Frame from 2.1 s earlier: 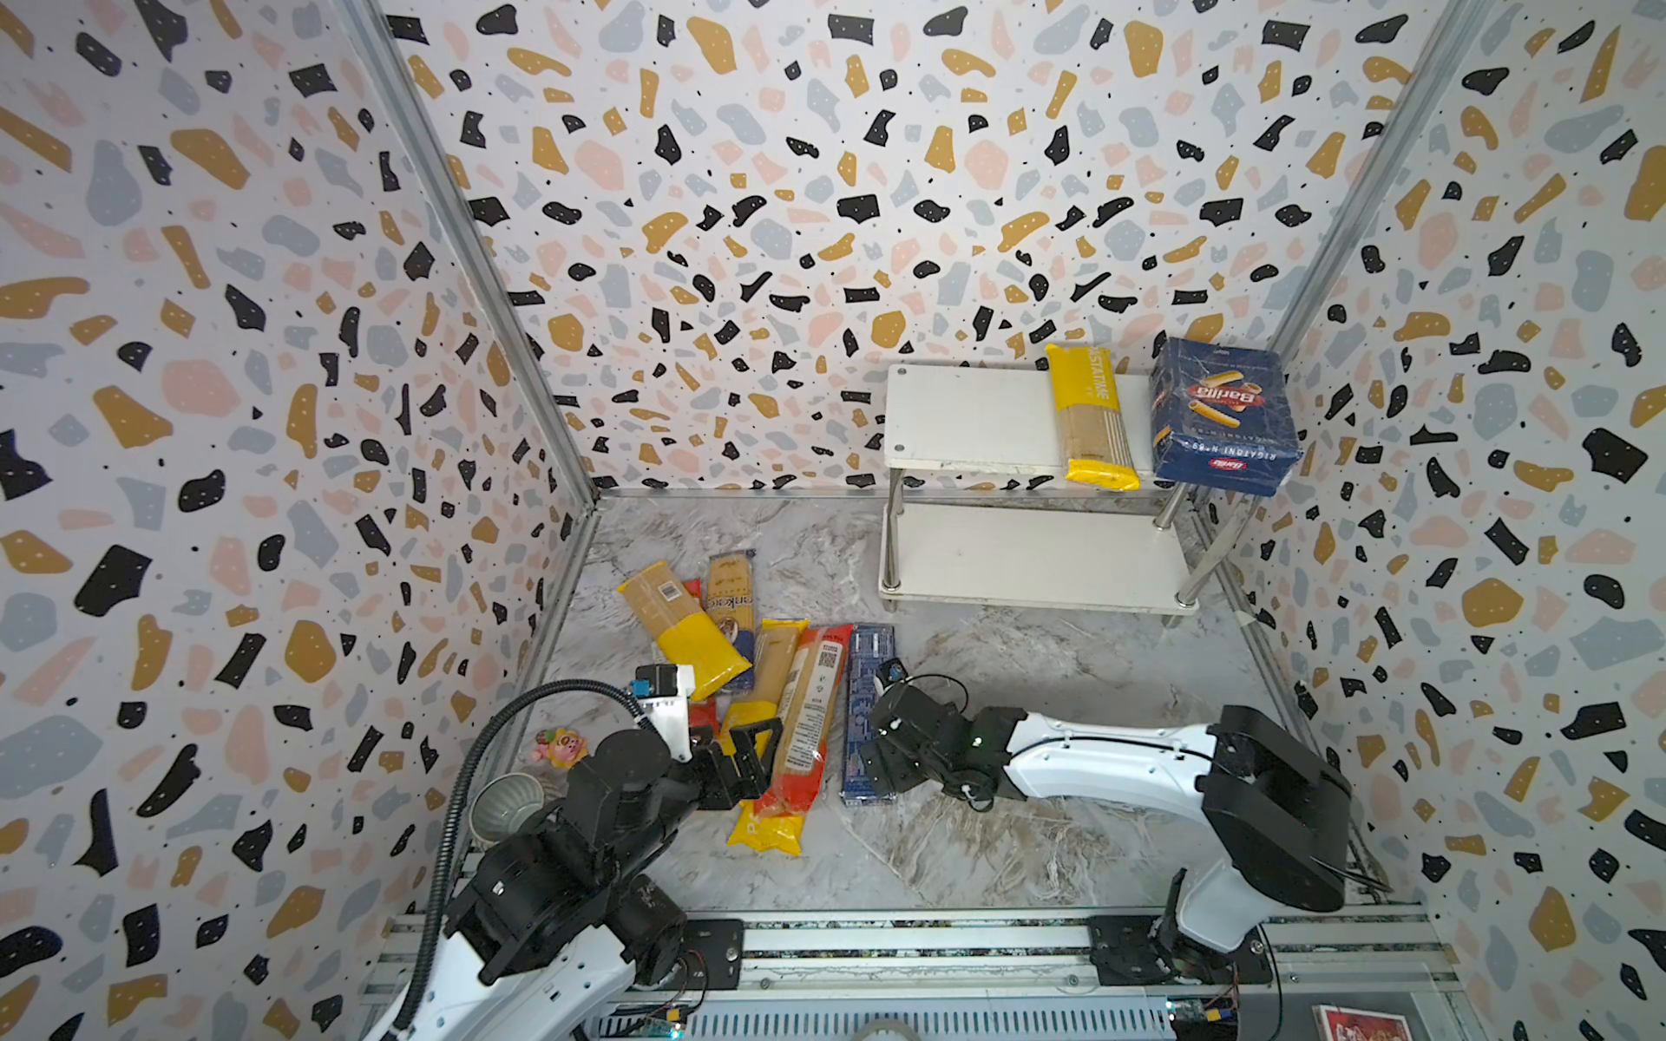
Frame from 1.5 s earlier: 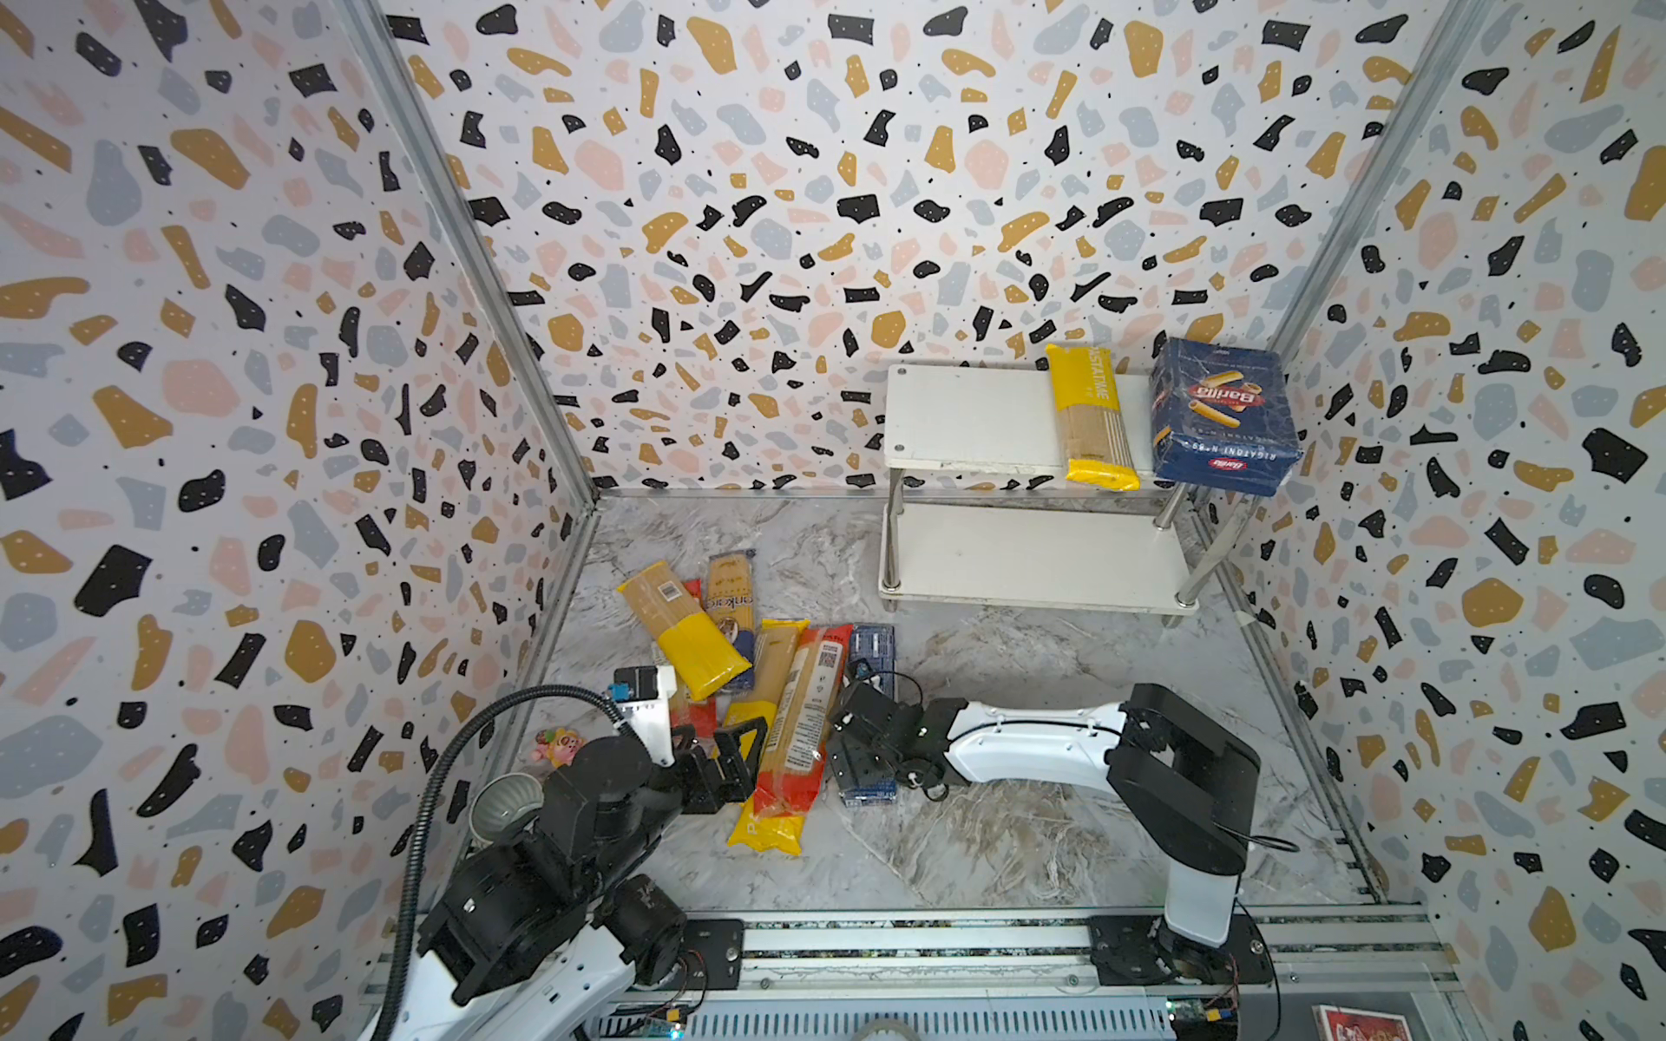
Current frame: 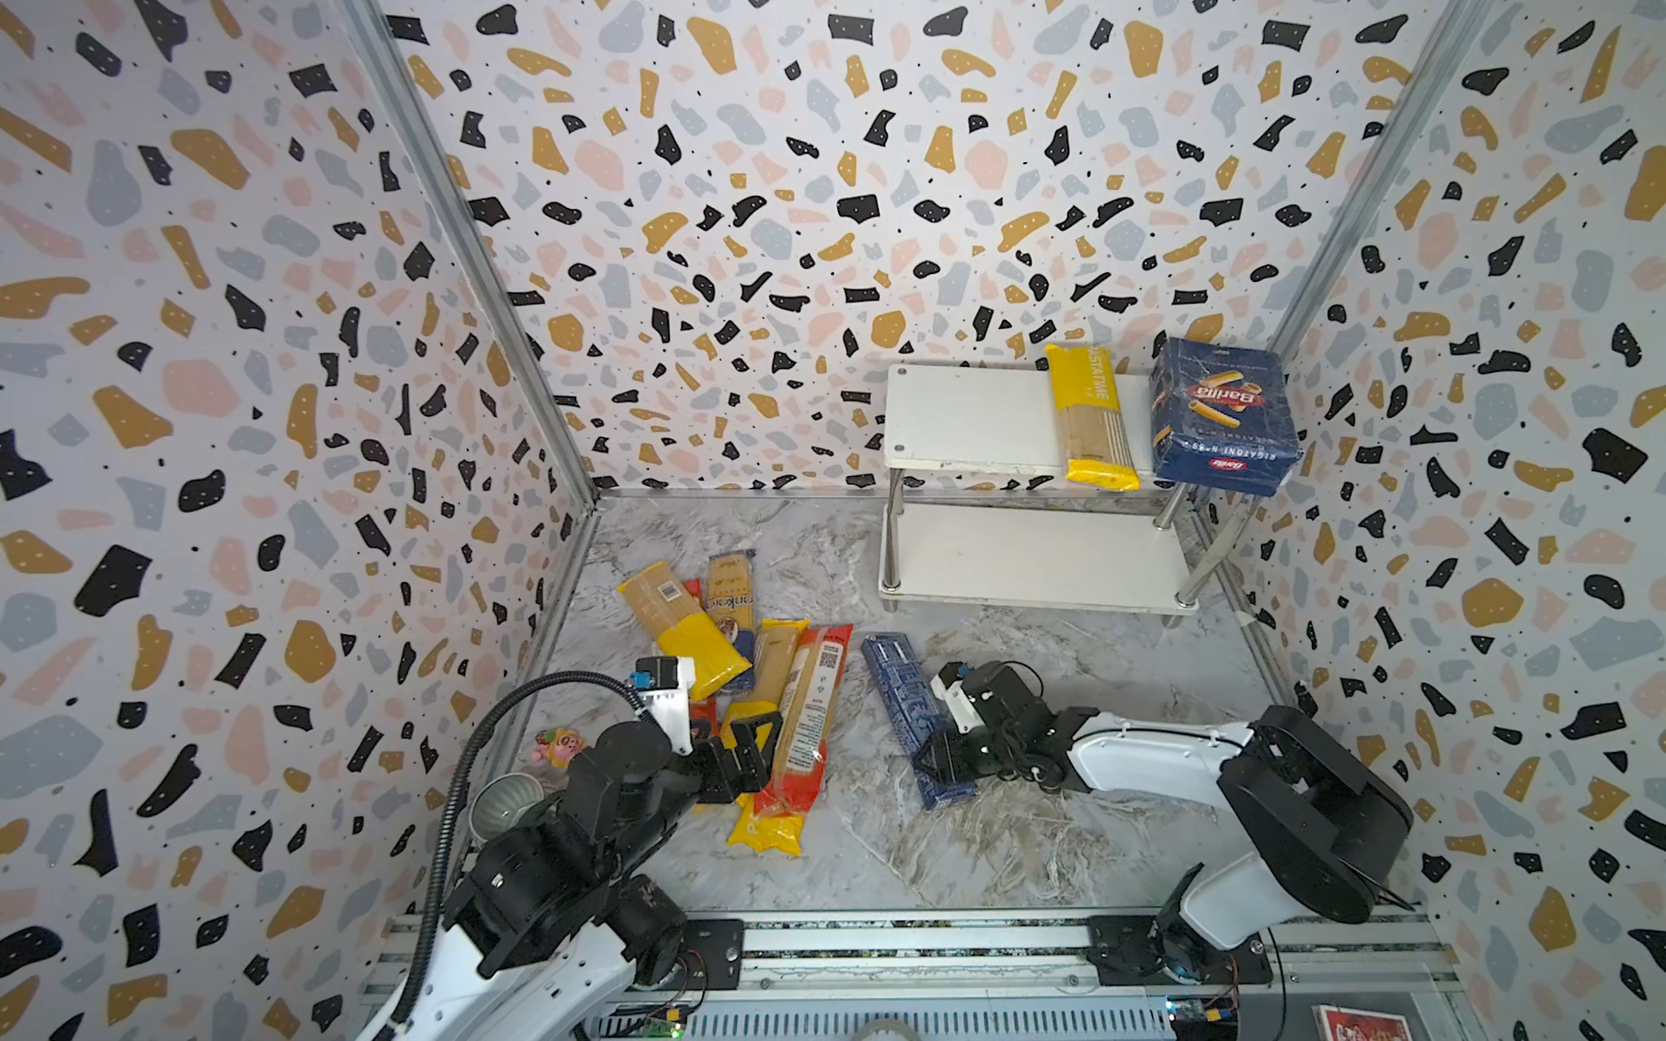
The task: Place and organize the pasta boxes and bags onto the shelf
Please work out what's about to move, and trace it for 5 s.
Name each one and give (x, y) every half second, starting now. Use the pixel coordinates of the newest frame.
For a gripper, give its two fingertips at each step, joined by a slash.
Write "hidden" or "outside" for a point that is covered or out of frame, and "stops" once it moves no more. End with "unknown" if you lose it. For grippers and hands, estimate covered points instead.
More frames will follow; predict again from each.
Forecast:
blue spaghetti box: (916, 718) (919, 733) (919, 737) (917, 693) (914, 638) (924, 542) (976, 393) (987, 383) (1007, 385) (1011, 404) (1013, 414)
robot's left gripper: (713, 721)/(780, 716) (740, 719)/(805, 713) (749, 719)/(813, 712) (749, 709)/(815, 702) (753, 695)/(819, 688) (787, 677)/(850, 674) (818, 665)/(879, 664) stops
robot's right gripper: (914, 764)/(938, 759) (918, 778)/(935, 777) (922, 778)/(935, 779) (926, 736)/(935, 734) (926, 694)/(935, 690) (927, 601)/(936, 599) (967, 460)/(981, 460) (974, 433)/(995, 434) (993, 434)/(1017, 434) (1005, 427)/(1038, 428) (998, 391)/(1052, 391)

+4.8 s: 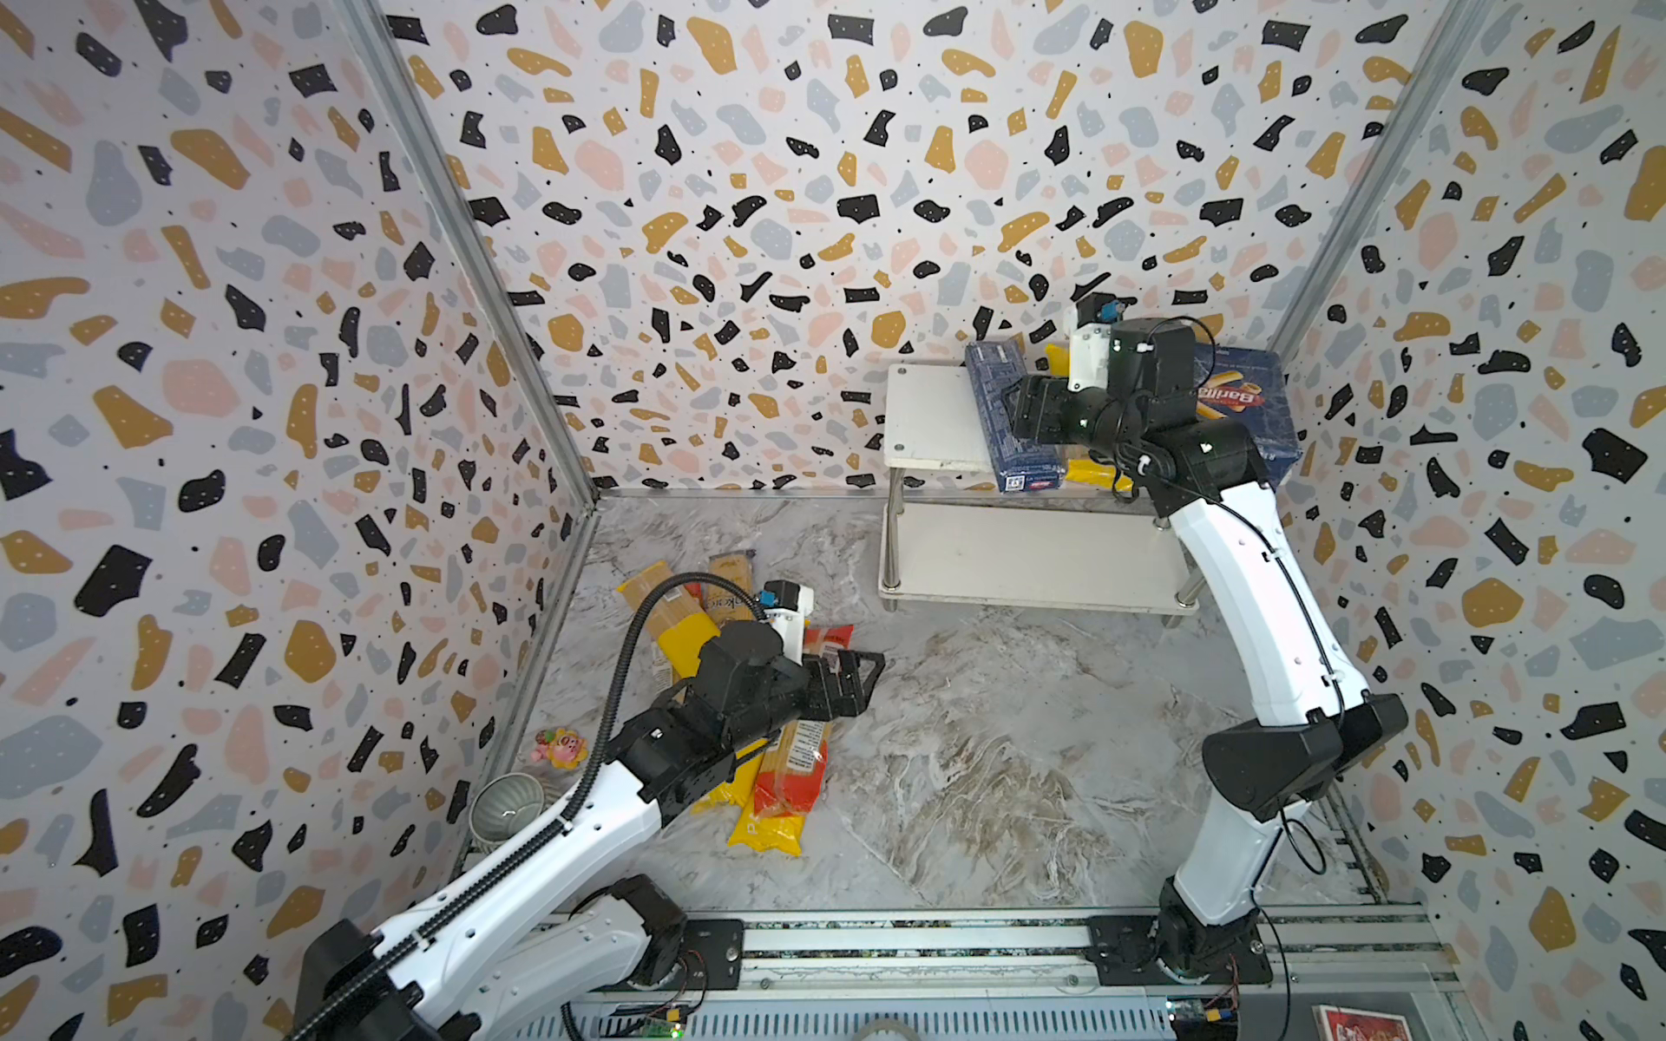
red spaghetti bag with white label: (804, 718) (804, 718) (804, 718) (804, 718) (812, 718) (825, 710) (875, 703) stops
yellow spaghetti bag: (784, 747) (784, 747) (784, 747) (784, 747) (789, 747) (804, 737) (867, 731) stops
robot's left gripper: (823, 661)/(883, 662) (811, 661)/(873, 663) (771, 706)/(837, 705) (766, 736)/(831, 734) (786, 738)/(840, 735) (805, 725)/(858, 725) (855, 726)/(907, 729) (834, 713)/(897, 716) (750, 705)/(816, 700) (730, 720)/(794, 715) (731, 722)/(795, 717)
robot's right gripper: (1001, 393)/(1054, 394) (989, 429)/(1046, 421) (1006, 606)/(1053, 591) (983, 694)/(1025, 677) (987, 707)/(1029, 689) (988, 714)/(1030, 696) (992, 732)/(1036, 715) (966, 756)/(1016, 736) (884, 766)/(940, 739) (849, 760)/(907, 734) (866, 742)/(892, 731)

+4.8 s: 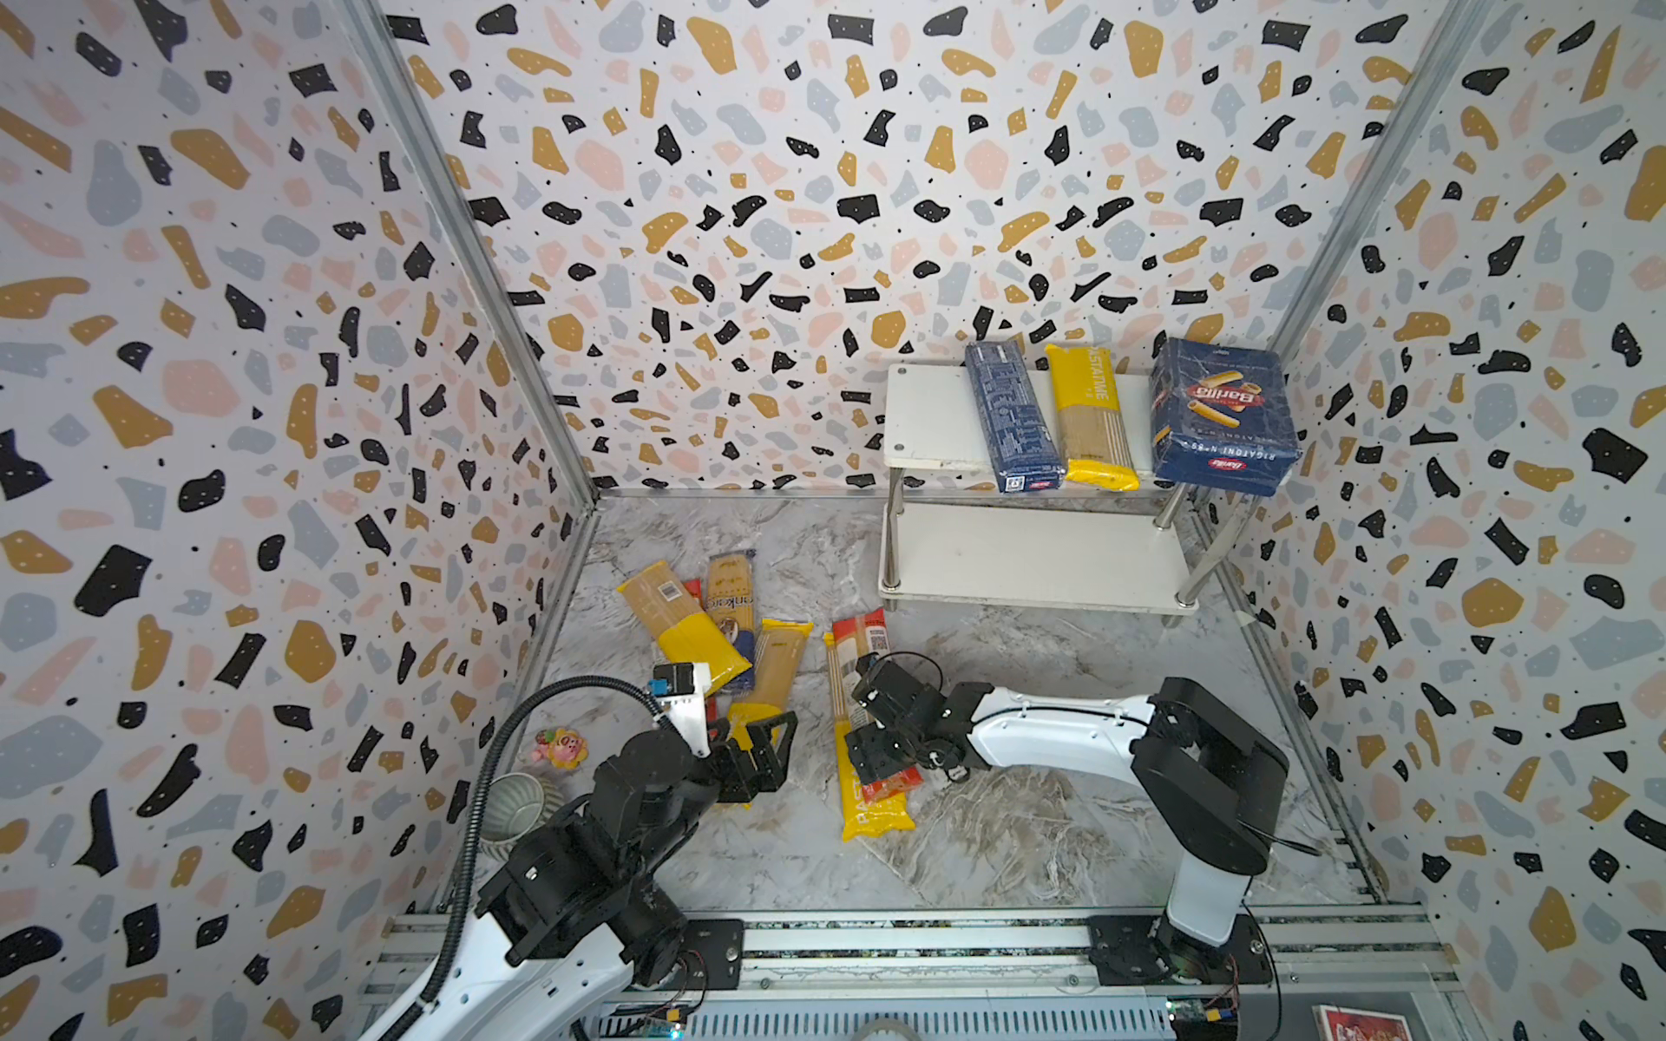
red spaghetti bag with white label: (875, 703) (891, 701) (894, 698) (892, 683) (876, 606) (849, 481) (914, 393) (944, 384) (946, 397) (944, 412) (942, 422)
robot's right gripper: (853, 754)/(900, 733) (881, 735)/(899, 729) (897, 743)/(910, 740) (893, 721)/(905, 715) (887, 707)/(901, 699) (866, 564)/(884, 553) (912, 433)/(932, 429) (938, 436)/(957, 434) (938, 430)/(962, 429) (932, 401)/(971, 400) (949, 548)/(1011, 512)

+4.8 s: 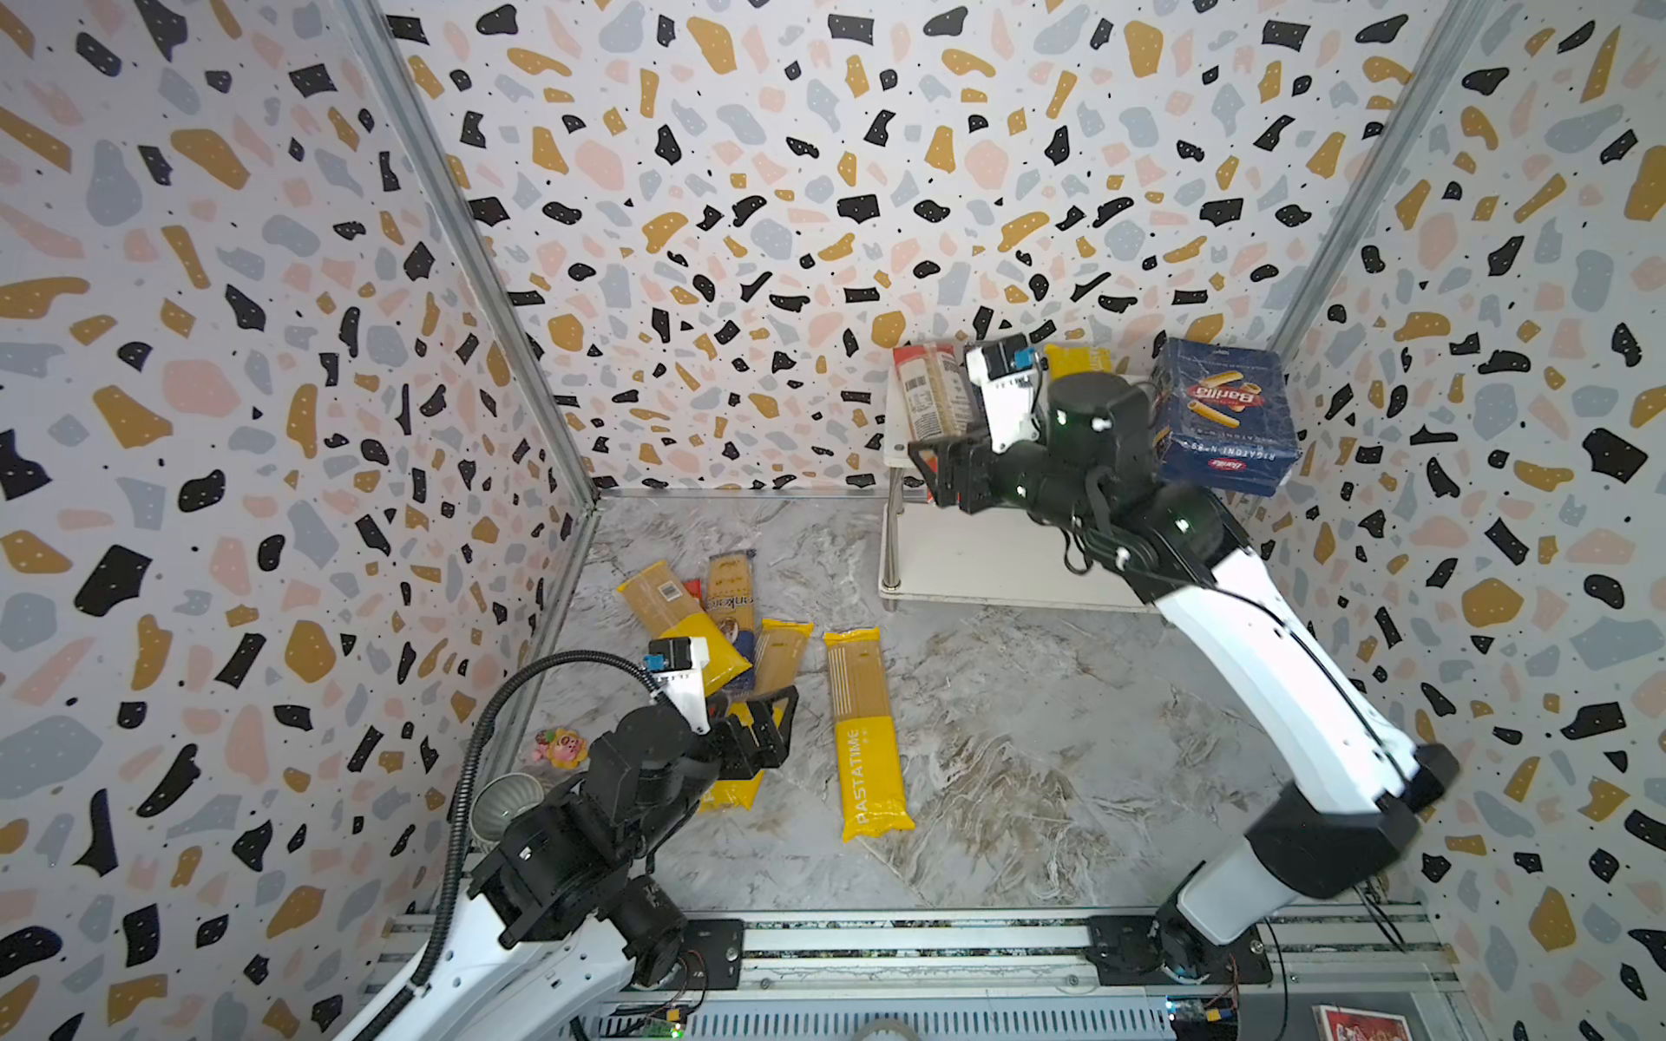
yellow spaghetti bag: (867, 731) (867, 731) (867, 731) (867, 731) (867, 731) (867, 730) (870, 724) (888, 750) (925, 745) (976, 707) (991, 633)
robot's left gripper: (729, 697)/(796, 691) (738, 719)/(805, 712) (748, 737)/(813, 728) (727, 721)/(794, 711) (698, 702)/(767, 692) (683, 705)/(754, 696) (687, 705)/(758, 696) (713, 705)/(781, 696) (739, 704)/(806, 696) (757, 701)/(823, 692) (762, 699)/(828, 692)
robot's right gripper: (911, 447)/(967, 430) (968, 669)/(1028, 641) (954, 734)/(1014, 710) (890, 765)/(948, 736) (846, 784)/(904, 754) (839, 778)/(898, 748) (869, 765)/(888, 758) (896, 792)/(909, 790) (928, 785)/(935, 788) (978, 734)/(983, 739) (989, 669)/(995, 675)

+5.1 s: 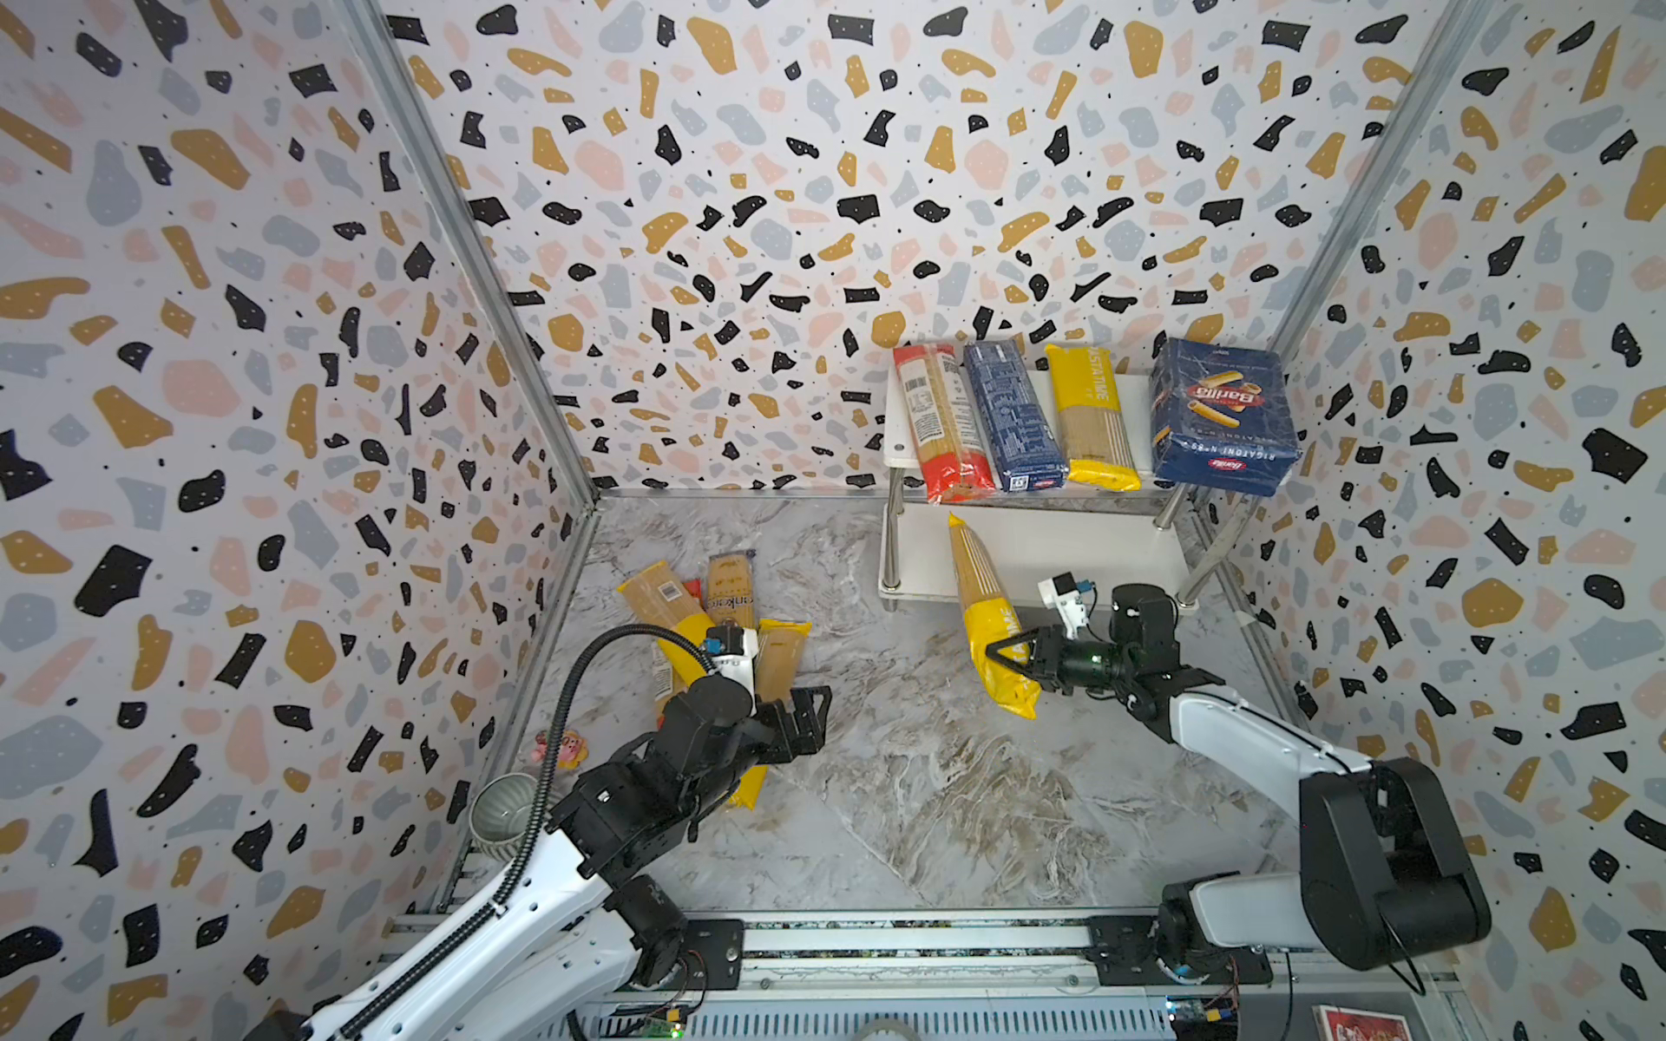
yellow spaghetti bag: (992, 617) (968, 554) (932, 539) (919, 541) stops
yellow spaghetti bag: (682, 627) (682, 627) (682, 627) (682, 627) (682, 627) (682, 627) (683, 628) (684, 630) (695, 634) (724, 651) (759, 684)
yellow spaghetti bag: (755, 713) (755, 713) (755, 713) (755, 713) (755, 713) (755, 713) (755, 713) (755, 713) (760, 715) (787, 726) (820, 737)
blue and clear spaghetti bag: (732, 622) (732, 622) (732, 622) (732, 622) (732, 622) (732, 622) (732, 622) (732, 622) (739, 623) (768, 630) (810, 643)
red-ended spaghetti bag: (690, 669) (690, 669) (690, 669) (690, 669) (690, 669) (690, 669) (690, 669) (690, 669) (695, 671) (719, 686) (745, 713)
robot's left gripper: (762, 699)/(828, 692) (758, 694)/(825, 688) (758, 695)/(825, 689) (753, 699)/(820, 692) (744, 706)/(812, 697) (694, 711)/(758, 682) (658, 639)/(715, 603) (649, 649)/(705, 617) (672, 655)/(725, 627) (709, 670)/(742, 657) (746, 701)/(778, 693)
robot's right gripper: (987, 648)/(993, 655) (961, 580)/(968, 587) (924, 574)/(933, 579) (913, 555)/(931, 563) (928, 559)/(958, 566) (959, 636)/(994, 638) (972, 648)/(1005, 644) (980, 652)/(1013, 648) (988, 659)/(1019, 653) (996, 666)/(1027, 658) (1000, 680)/(1031, 672)

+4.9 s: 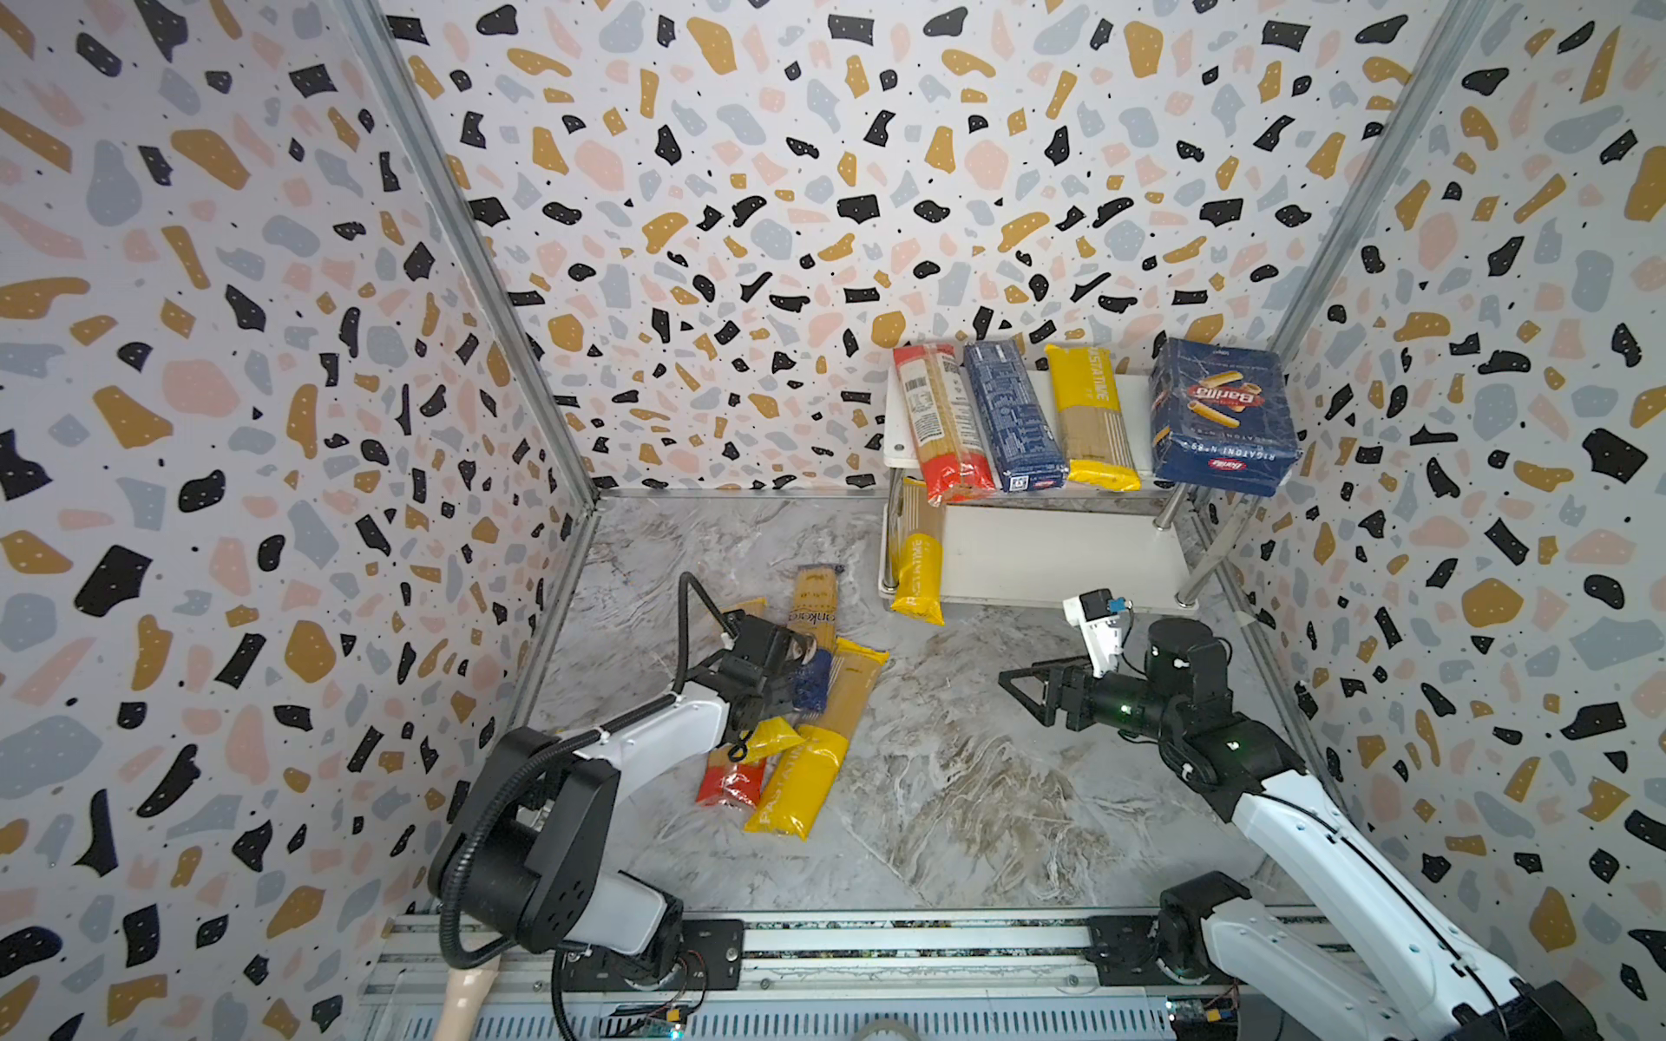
yellow spaghetti bag: (758, 682) (764, 693) (767, 697) (813, 706) (897, 710) (964, 658) (998, 611) (988, 583) (980, 560) stops
robot's left gripper: (743, 698)/(776, 689) (752, 710)/(781, 704) (758, 710)/(787, 706) (799, 725)/(826, 725) (886, 719)/(914, 724) (961, 662)/(988, 666) (997, 622)/(1024, 625) (1002, 588)/(1028, 589) (966, 577)/(991, 577) (972, 568)/(996, 569) (963, 568)/(1005, 569)
robot's right gripper: (1001, 678)/(1031, 670) (998, 681)/(1029, 674) (994, 681)/(1024, 676) (1000, 681)/(1030, 676) (1040, 678)/(1076, 675) (1090, 674)/(1136, 671) (1115, 694)/(1168, 695) (1113, 699)/(1167, 701) (1110, 692)/(1165, 696) stops

